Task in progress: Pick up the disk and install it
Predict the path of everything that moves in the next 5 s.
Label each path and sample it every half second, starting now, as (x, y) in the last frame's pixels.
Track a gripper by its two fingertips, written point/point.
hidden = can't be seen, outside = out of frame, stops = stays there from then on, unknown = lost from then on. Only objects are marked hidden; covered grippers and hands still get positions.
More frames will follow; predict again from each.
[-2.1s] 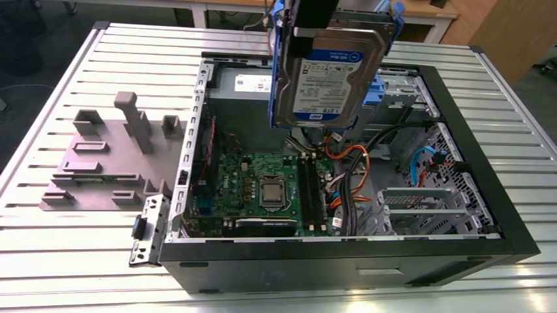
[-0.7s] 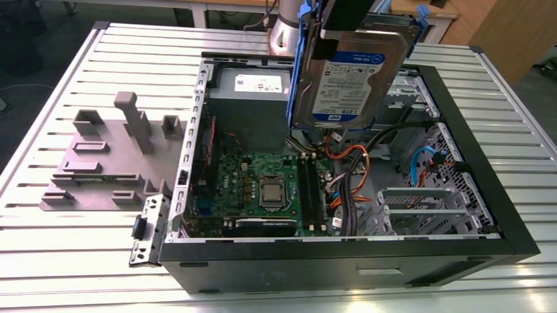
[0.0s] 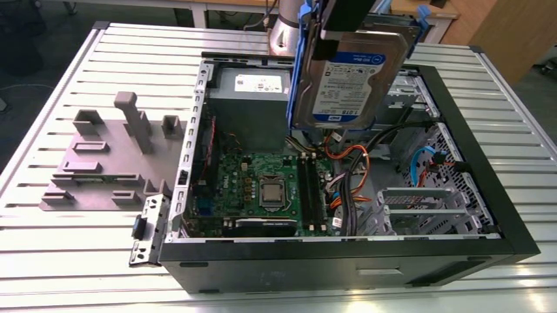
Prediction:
hard drive in blue caddy: (351, 69) (352, 71) (354, 76) (356, 81) (358, 85) (369, 88) (382, 89) (383, 89) (383, 90) (384, 92) (387, 100)
gripper: (316, 40)/(320, 56) (317, 43)/(321, 59) (318, 47)/(322, 64) (319, 52)/(323, 70) (322, 57)/(326, 75) (338, 58)/(342, 76) (347, 59)/(353, 77) (348, 59)/(353, 77) (348, 59)/(353, 77) (348, 60)/(354, 78) (351, 72)/(356, 91)

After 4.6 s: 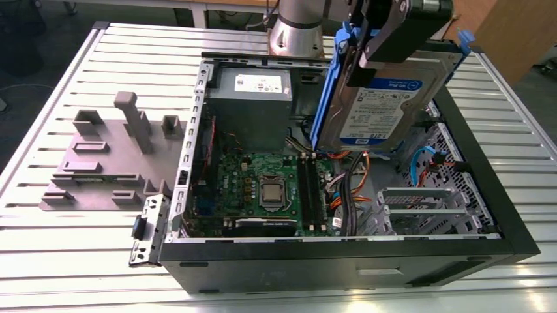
hard drive in blue caddy: (385, 92) (388, 102) (395, 110) (406, 115) (412, 117) (416, 120) (419, 124) (427, 128) (442, 132) (449, 137) (454, 141)
gripper: (349, 62)/(354, 81) (351, 74)/(357, 94) (357, 83)/(364, 104) (372, 86)/(379, 106) (378, 88)/(386, 109) (381, 94)/(389, 115) (383, 98)/(391, 119) (393, 104)/(401, 126) (413, 107)/(422, 128) (426, 110)/(436, 131) (434, 117)/(444, 139)

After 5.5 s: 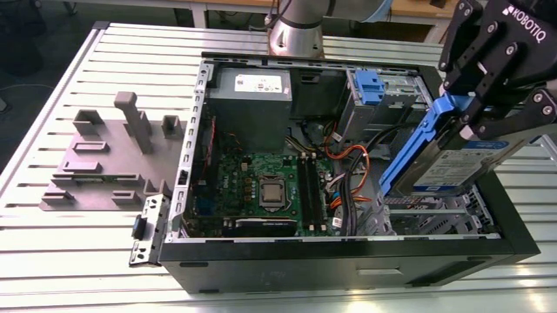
hard drive in blue caddy: (460, 146) (462, 150) (462, 153) (461, 155) (460, 157) (459, 160) (458, 161) (458, 162) (457, 162) (457, 163) (453, 167)
gripper: (437, 122)/(447, 144) (438, 127)/(449, 149) (439, 131)/(450, 152) (440, 133)/(451, 155) (440, 136)/(450, 158) (439, 139)/(448, 160) stops

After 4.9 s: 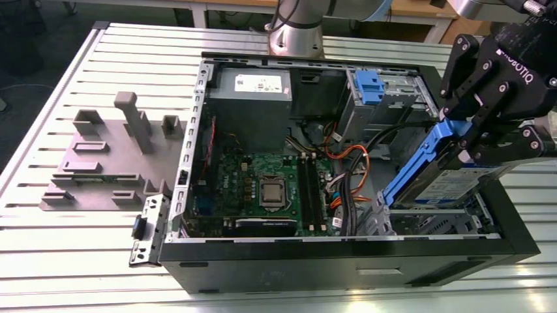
hard drive in blue caddy: (457, 163) (439, 184) (419, 203) (411, 211) stops
gripper: (438, 143)/(447, 164) (436, 140)/(449, 167) (433, 145)/(444, 171) (429, 150)/(440, 176) (425, 155)/(436, 181) (424, 168)/(428, 179) (423, 177)/(423, 178) (419, 181)/(420, 182) (416, 185)/(416, 186) (413, 189)/(413, 189) (412, 190)/(412, 190)

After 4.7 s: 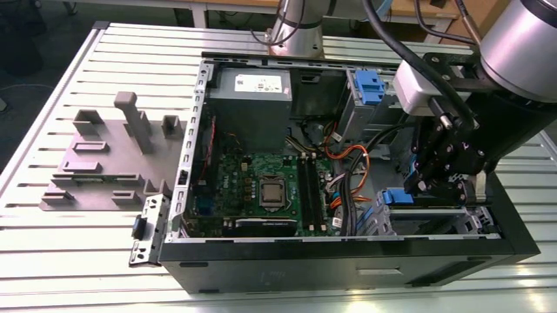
gripper: (413, 189)/(413, 190) (412, 190)/(412, 190) (413, 190)/(413, 190) (413, 190)/(413, 190) (415, 190)/(415, 190) (415, 190)/(415, 190) (417, 188)/(417, 188) (418, 187)/(419, 187) (423, 187)/(423, 187) stops

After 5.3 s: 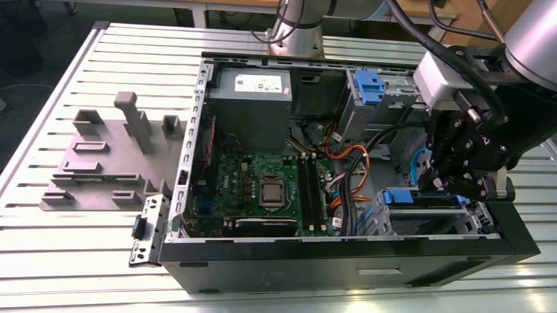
gripper: (427, 187)/(427, 187) (430, 187)/(430, 187) (439, 186)/(439, 187) (447, 186)/(447, 186) (447, 181)/(447, 181) (446, 174)/(446, 175) (451, 171)/(451, 171) (456, 168)/(456, 169) stops

